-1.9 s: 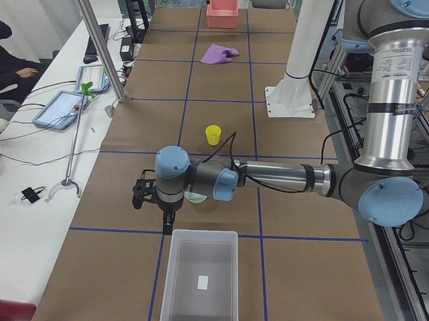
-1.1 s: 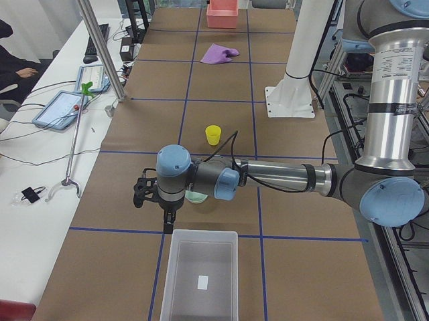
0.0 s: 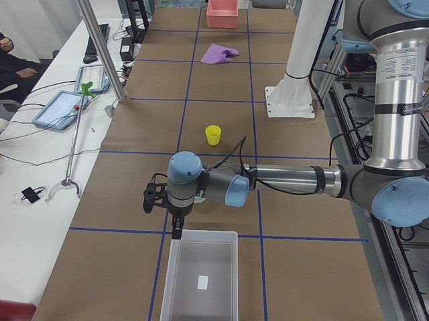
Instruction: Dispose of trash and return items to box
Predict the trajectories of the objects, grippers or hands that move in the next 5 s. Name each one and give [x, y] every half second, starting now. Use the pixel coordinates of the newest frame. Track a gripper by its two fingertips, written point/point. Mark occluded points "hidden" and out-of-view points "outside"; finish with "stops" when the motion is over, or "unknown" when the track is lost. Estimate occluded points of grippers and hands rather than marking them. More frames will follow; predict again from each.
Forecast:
pale green bowl: [197, 193] [197, 193] [197, 193] [197, 193] [197, 193] [197, 188] [197, 181] hidden hidden hidden hidden
robot's left gripper: [176, 235]/[179, 211] [171, 229]/[175, 205] [174, 214]/[176, 191] [183, 208]/[183, 188] [190, 211]/[190, 192] [196, 204]/[195, 194] [200, 187]/[200, 187] [192, 189]/[192, 188] [183, 217]/[183, 216] [186, 252]/[186, 251] [189, 264]/[189, 263]
robot's right gripper: [206, 3]/outside [206, 3]/outside [206, 3]/outside [206, 3]/outside [206, 3]/outside [206, 3]/outside [206, 3]/outside [206, 5]/outside [206, 16]/[205, 11] [208, 34]/[207, 29] [214, 46]/[213, 41]

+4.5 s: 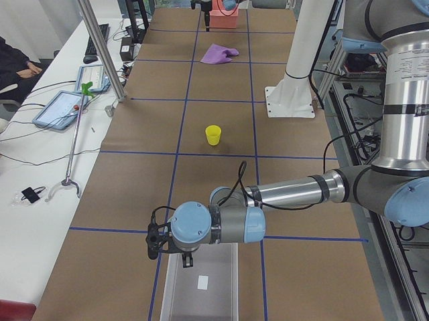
pale green bowl: hidden hidden [198, 279] [199, 282] [200, 289] [202, 295] [204, 300] stops
robot's left gripper: [186, 253]/[186, 252] [189, 265]/[189, 264] [204, 298]/[204, 297] outside [208, 318]/[208, 317] [208, 311]/[207, 307] outside/[200, 292] [203, 316]/[195, 287] [198, 311]/[190, 281] [198, 310]/[190, 281] [195, 305]/[187, 276]
robot's right gripper: [208, 35]/[208, 29] [215, 47]/[214, 42] [218, 51]/[216, 46] [218, 53]/[217, 47] [218, 53]/[216, 47] [218, 54]/[216, 48] [219, 56]/[217, 50] [218, 57]/[217, 53] [219, 53]/[219, 53] [220, 51]/[220, 51] [222, 52]/[221, 49]

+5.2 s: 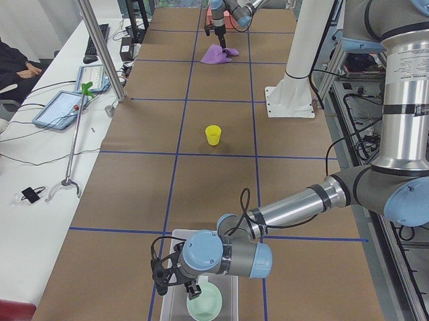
yellow cup: [213, 135] [213, 135] [213, 135] hidden hidden hidden [213, 135] [213, 130] [212, 125] [206, 123] [194, 124]
purple cloth: [219, 55] [219, 55] [219, 55] [216, 49] [210, 39] [208, 29] [207, 20] [208, 14] [209, 9] [212, 5] [217, 4]
robot's left gripper: [188, 291]/[180, 262] [181, 239]/[172, 216] [182, 207]/[174, 186] [186, 178]/[181, 159] [194, 152]/[191, 135] [203, 142]/[202, 125] [211, 143]/[210, 129] [213, 146]/[212, 134] [212, 136]/[212, 136] [215, 121]/[215, 120] [203, 120]/[203, 120]
robot's right gripper: [223, 53]/[221, 47] [224, 54]/[222, 48] [224, 54]/[223, 52] [219, 49]/[219, 49] [211, 34]/[211, 34] [206, 19]/[206, 19] [205, 11]/[205, 11] [206, 8]/[206, 8] [207, 3]/[207, 3] outside outside

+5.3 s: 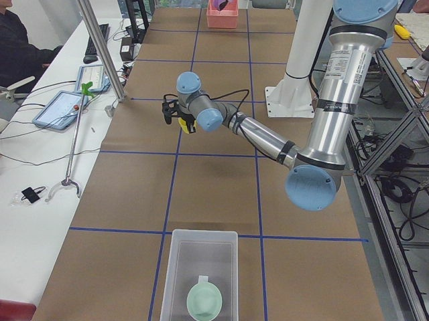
yellow cup: [186, 124] [170, 141] [177, 188] [185, 237] hidden hidden hidden hidden [208, 252] stops
purple cloth: [221, 3] [222, 13] stops
robot's left gripper: [191, 129]/[190, 129] [173, 147]/[173, 146] [159, 194]/[159, 193] [183, 247]/[183, 246] [192, 260]/[192, 259] [204, 255]/[204, 254] [211, 262]/[211, 259] [211, 271]/[207, 249] [197, 254]/[195, 228] [186, 230]/[188, 205] [187, 234]/[193, 210]
robot's right gripper: outside outside outside outside outside outside outside outside outside [216, 1]/outside [221, 3]/outside

